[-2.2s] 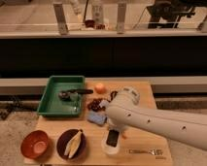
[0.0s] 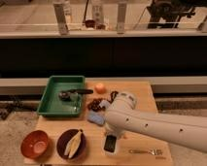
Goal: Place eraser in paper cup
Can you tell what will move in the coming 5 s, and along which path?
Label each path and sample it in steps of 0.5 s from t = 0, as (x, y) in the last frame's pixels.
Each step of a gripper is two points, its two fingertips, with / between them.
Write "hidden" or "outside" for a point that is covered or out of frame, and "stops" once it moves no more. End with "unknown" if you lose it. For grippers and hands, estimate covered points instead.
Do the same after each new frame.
robot's right gripper: (113, 134)/(112, 134) (113, 134)/(111, 134) (119, 136)/(106, 133) (125, 136)/(100, 131) stops

